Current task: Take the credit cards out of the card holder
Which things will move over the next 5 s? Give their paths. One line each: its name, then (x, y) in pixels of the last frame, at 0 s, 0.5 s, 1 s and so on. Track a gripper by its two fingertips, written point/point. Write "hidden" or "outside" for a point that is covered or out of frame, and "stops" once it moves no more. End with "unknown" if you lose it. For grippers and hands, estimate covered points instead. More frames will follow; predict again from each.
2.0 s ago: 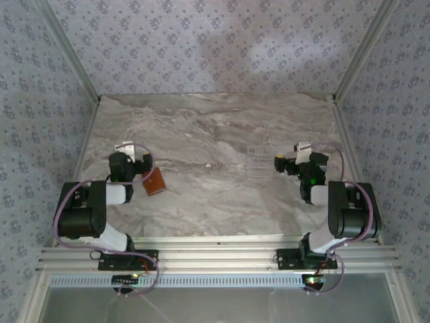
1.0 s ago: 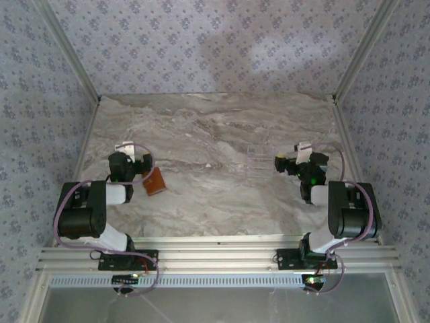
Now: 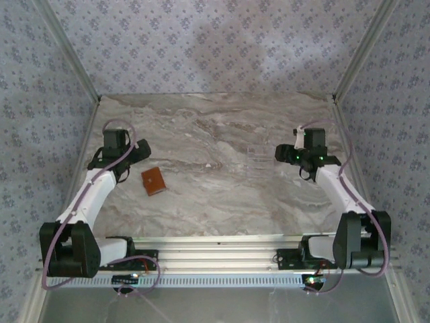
clear acrylic card stand: (261, 161) (261, 161) (261, 161) (260, 161) (240, 152) (221, 150) (218, 153) stops
brown leather card holder: (153, 181) (153, 181) (153, 181) (153, 181) (153, 181) (153, 181) (153, 181) (153, 181) (153, 181) (156, 182) (172, 186)
robot's left gripper: (121, 157)/(143, 147) (126, 168)/(148, 157) (127, 172)/(149, 162) (128, 173)/(150, 163) (131, 175)/(153, 166) (134, 176)/(156, 168) (138, 180)/(160, 173) (141, 181)/(164, 174) (142, 182)/(163, 175) (146, 183)/(162, 178) (166, 189)/(183, 187)
robot's right gripper: (278, 151)/(293, 153) (272, 154)/(279, 155) (270, 151)/(275, 151) (271, 151)/(273, 151) (255, 142)/(255, 142) (230, 141)/(230, 141) (231, 142)/(231, 142) (229, 143)/(237, 144) (230, 137)/(242, 138) (235, 139)/(248, 140) (236, 151)/(248, 152)

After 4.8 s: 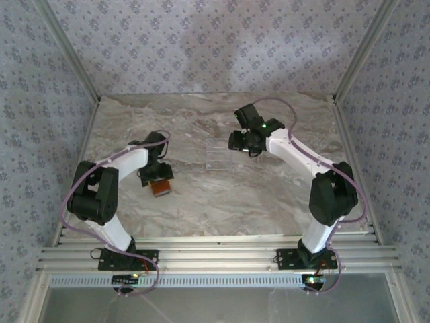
brown leather card holder: (159, 183) (191, 191) (211, 196) stops
robot's left gripper: (152, 184)/(168, 179) (189, 190)/(207, 189) (202, 194)/(222, 194) (207, 177)/(221, 187) (208, 181)/(210, 191) (207, 191)/(208, 200) (208, 189)/(208, 198) (208, 191)/(208, 196) (211, 191)/(212, 194) (213, 187)/(214, 190) (213, 185)/(214, 188)
robot's right gripper: (234, 145)/(246, 146) (246, 154)/(258, 157) (250, 159)/(262, 162) (248, 160)/(260, 163) (249, 163)/(261, 166) (252, 168)/(263, 171) (251, 167)/(263, 170) (244, 171)/(255, 174) (229, 181)/(239, 184) (226, 184)/(236, 188) (223, 186)/(233, 190)

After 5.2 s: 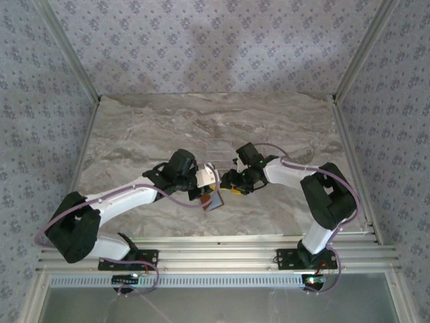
brown leather card holder: (211, 198) (207, 197) (203, 197) (203, 195) (203, 193) (200, 193) (203, 194) (205, 194) (209, 194) (213, 194) (214, 194)
black credit card: hidden hidden hidden hidden hidden (197, 194) (200, 196) (202, 196) (206, 195) (210, 194) (210, 194)
robot's left gripper: (214, 185)/(214, 187) (201, 181)/(203, 184) (187, 187)/(190, 189) (182, 184)/(192, 189) (172, 169)/(190, 172) (182, 180)/(191, 179) (199, 188)/(203, 186) (202, 191)/(207, 190) (193, 193)/(198, 191) (186, 195)/(190, 194) (187, 195)/(190, 194)
robot's right gripper: (222, 188)/(231, 191) (216, 188)/(225, 191) (215, 194)/(219, 195) (218, 189)/(218, 189) (214, 185)/(214, 185) (211, 184)/(211, 184) (219, 188)/(219, 188) (222, 188)/(222, 188) (229, 188)/(229, 188) (233, 191)/(233, 191) (234, 193)/(242, 196)

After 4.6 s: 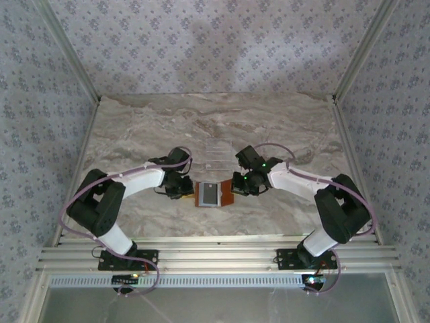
robot's left gripper: (187, 195)/(190, 194) (187, 195)/(191, 194) (191, 183)/(196, 181) (207, 182)/(211, 181) (204, 193)/(207, 192) stops
robot's right gripper: (233, 191)/(234, 192) (235, 194)/(244, 196) (231, 183)/(241, 186) (225, 181)/(229, 181) (224, 194)/(226, 195) (226, 196)/(227, 196) (221, 192)/(224, 193) (216, 188)/(219, 189) stops

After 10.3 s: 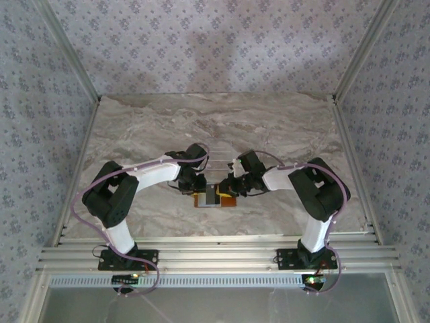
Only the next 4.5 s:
black credit card: (213, 194) (226, 193) (232, 177) (234, 157) (228, 156) (222, 151) (218, 152) (218, 155) (220, 159) (222, 162)
robot's right gripper: (218, 192)/(219, 193) (231, 190)/(231, 191) (238, 174)/(238, 174) (234, 154)/(234, 154) (228, 153)/(228, 153) (221, 149)/(221, 149) (218, 150)/(217, 150) (218, 157)/(218, 157) (221, 159)/(221, 159) (223, 162)/(223, 160)

